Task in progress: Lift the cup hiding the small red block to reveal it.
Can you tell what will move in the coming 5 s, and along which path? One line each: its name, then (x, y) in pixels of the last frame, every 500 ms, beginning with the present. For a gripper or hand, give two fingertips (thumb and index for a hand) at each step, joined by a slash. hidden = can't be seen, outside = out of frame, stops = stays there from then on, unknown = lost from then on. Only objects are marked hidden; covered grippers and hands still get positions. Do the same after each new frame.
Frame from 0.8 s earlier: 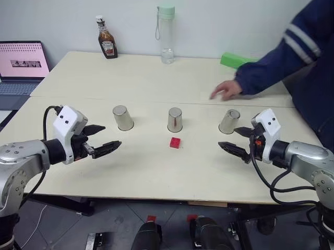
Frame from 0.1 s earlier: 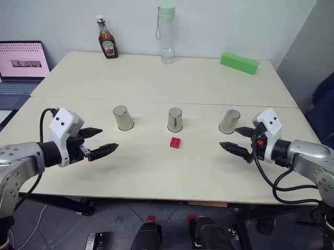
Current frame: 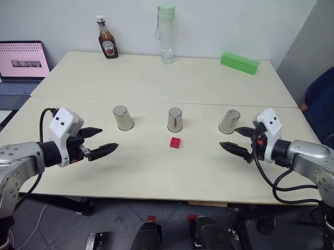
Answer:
small red block: (175, 143) (175, 143) (175, 143) hidden hidden hidden hidden hidden hidden hidden (126, 124)
steel cup: (175, 120) (175, 120) (175, 120) (175, 131) (176, 128) (173, 117) (157, 115) (137, 118) (125, 119) (124, 119) (120, 111)
steel cup: (123, 118) (123, 118) (123, 118) (123, 118) (123, 118) (127, 121) (141, 124) (162, 124) (174, 124) stops
left gripper: (103, 130)/(119, 145) (103, 130)/(119, 145) (103, 130)/(119, 145) (103, 130)/(118, 145) (103, 129)/(118, 144) (103, 128)/(119, 143) (102, 127)/(120, 141) (101, 127)/(120, 138) (102, 122)/(122, 130) (112, 119)/(132, 121) (112, 112)/(130, 111)
right gripper: (234, 130)/(219, 143) (234, 129)/(219, 142) (234, 129)/(219, 142) (234, 129)/(219, 142) (234, 129)/(219, 142) (234, 129)/(219, 142) (228, 130)/(214, 145) (218, 133)/(205, 149) (205, 134)/(195, 155) (200, 131)/(190, 152) (201, 129)/(189, 149)
hand on the left: outside outside outside outside (296, 46)/(303, 61) (190, 90)/(199, 104) (129, 110)/(138, 124) (146, 94)/(149, 109) outside outside outside
hand on the right: (303, 110)/(301, 108) outside (188, 116)/(160, 113) (186, 132)/(163, 132) (184, 134)/(167, 134) (180, 124)/(165, 121) (187, 118)/(172, 114) (202, 111)/(188, 107) (259, 93)/(246, 89) outside outside

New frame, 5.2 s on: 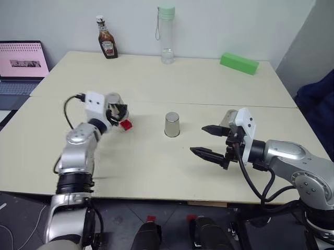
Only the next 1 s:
steel cup: (117, 106) (100, 120) (93, 123)
left gripper: (109, 108)/(127, 106) (92, 119)/(109, 117) (78, 124)/(100, 131)

